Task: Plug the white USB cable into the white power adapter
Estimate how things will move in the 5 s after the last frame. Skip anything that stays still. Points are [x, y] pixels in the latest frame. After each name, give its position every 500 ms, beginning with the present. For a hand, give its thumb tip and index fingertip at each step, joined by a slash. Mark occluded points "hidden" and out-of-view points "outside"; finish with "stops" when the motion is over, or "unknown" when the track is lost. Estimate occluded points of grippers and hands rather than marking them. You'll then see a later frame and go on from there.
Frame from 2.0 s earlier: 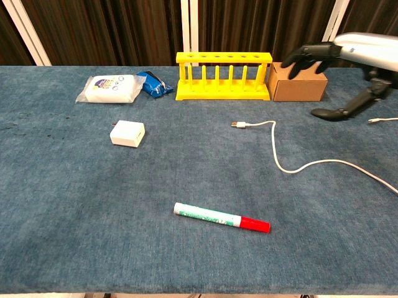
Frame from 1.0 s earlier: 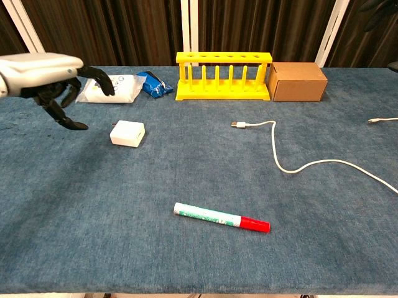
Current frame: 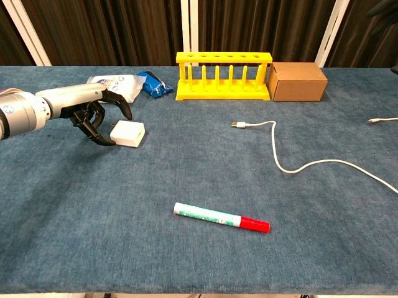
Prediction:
white power adapter: [127, 133] [128, 135] [130, 121] [132, 114] [131, 118] [132, 122] [127, 125] [126, 126] [124, 127] [119, 122] [118, 112]
white USB cable: [314, 162] [314, 162] [314, 162] [314, 162] [314, 162] [314, 162] [314, 162] [314, 162] [314, 162] [310, 163] [304, 162]
left robot hand: [115, 143]/[131, 119] [118, 145]/[129, 122] [122, 132]/[129, 108] [124, 126]/[130, 101] [122, 130]/[129, 105] [123, 135]/[131, 110] [119, 137]/[127, 112] [118, 139]/[125, 113] [116, 138]/[123, 113] [111, 134]/[118, 108] [110, 125]/[117, 98]
right robot hand: [391, 70]/[367, 15] [397, 72]/[377, 9] [369, 69]/[347, 24] [290, 98]/[274, 69] [244, 119]/[240, 101] [243, 130]/[243, 116] [239, 135]/[238, 122] [239, 134]/[239, 122] [238, 133]/[238, 121] [229, 125]/[228, 112] [216, 111]/[215, 102]

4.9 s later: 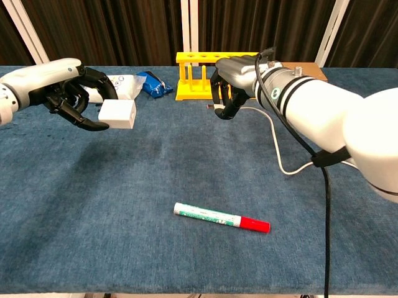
white power adapter: [117, 114] [126, 105] [143, 96] [147, 89] [148, 89] [153, 89] [154, 90] [154, 91] [155, 92] [149, 90] [149, 90]
white USB cable: [305, 163] [301, 160] [296, 159] [292, 158] [287, 158] [285, 157] [284, 157] stops
left robot hand: [109, 127]/[116, 100] [118, 117]/[124, 91] [135, 107]/[141, 82] [140, 100]/[146, 75] [141, 100]/[146, 75] [145, 100]/[150, 76] [146, 102]/[152, 76] [147, 102]/[153, 77] [149, 104]/[154, 78] [142, 103]/[149, 76] [142, 102]/[149, 75]
right robot hand: [217, 114]/[217, 104] [210, 103]/[208, 93] [200, 98]/[199, 87] [192, 99]/[192, 87] [184, 96]/[185, 86] [180, 96]/[181, 85] [177, 97]/[178, 86] [175, 97]/[176, 86] [174, 97]/[175, 87] [183, 94]/[172, 71] [183, 94]/[179, 84]

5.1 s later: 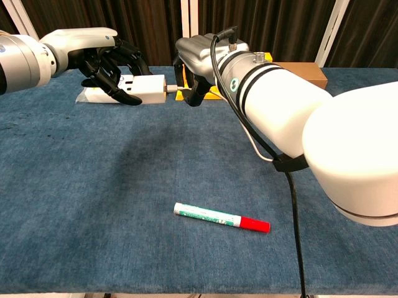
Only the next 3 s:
white power adapter: [149, 89] [151, 91] [149, 92] [145, 91] [131, 100] [129, 127] [129, 127]
white USB cable: [281, 156] [282, 157] [281, 157] [279, 157] [272, 158] [269, 159] [269, 159]
left robot hand: [142, 102]/[149, 75] [144, 103]/[151, 77] [143, 106]/[152, 78] [139, 105]/[147, 77] [124, 113]/[132, 86] [113, 128]/[129, 99] outside
right robot hand: [183, 94]/[180, 86] [182, 96]/[181, 87] [178, 98]/[179, 88] [183, 110]/[172, 64] [211, 117]/[191, 50] [263, 100]/[243, 30] [378, 65]/[373, 5]

